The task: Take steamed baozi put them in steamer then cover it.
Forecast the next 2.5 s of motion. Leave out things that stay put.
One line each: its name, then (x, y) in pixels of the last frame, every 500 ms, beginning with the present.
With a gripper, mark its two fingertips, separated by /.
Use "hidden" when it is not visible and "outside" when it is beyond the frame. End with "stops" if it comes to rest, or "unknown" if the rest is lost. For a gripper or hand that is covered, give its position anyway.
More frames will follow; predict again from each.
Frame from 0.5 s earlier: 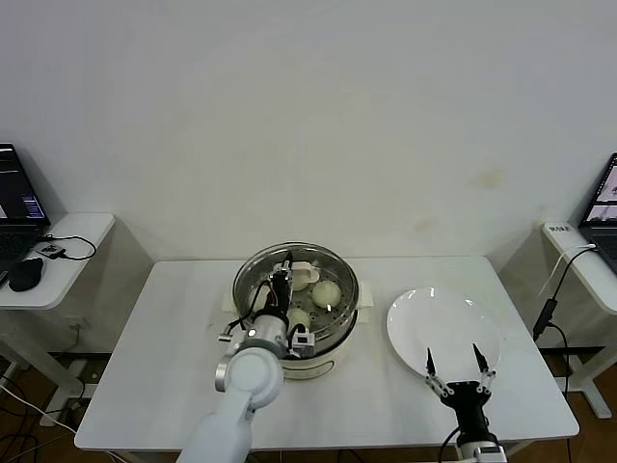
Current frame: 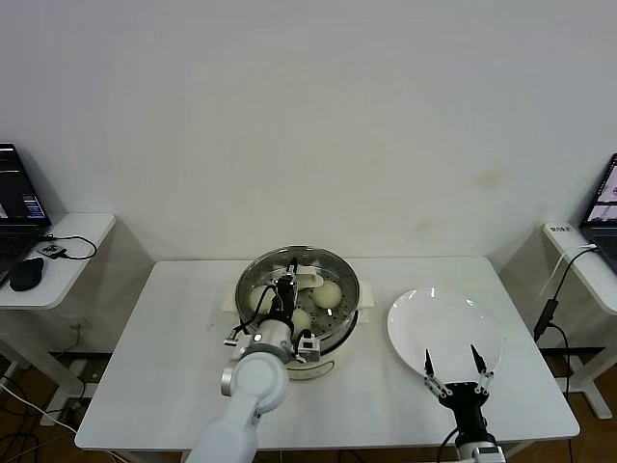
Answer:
robot's left gripper: (296, 258)/(296, 260) (299, 256)/(300, 261) (288, 253)/(293, 275) (257, 286)/(279, 316) (181, 348)/(226, 359) (151, 394)/(197, 392)
robot's right gripper: (471, 346)/(429, 350) (468, 347)/(426, 351) (465, 348)/(423, 353) (460, 350)/(419, 355) (450, 363)/(410, 372) (442, 385)/(402, 394)

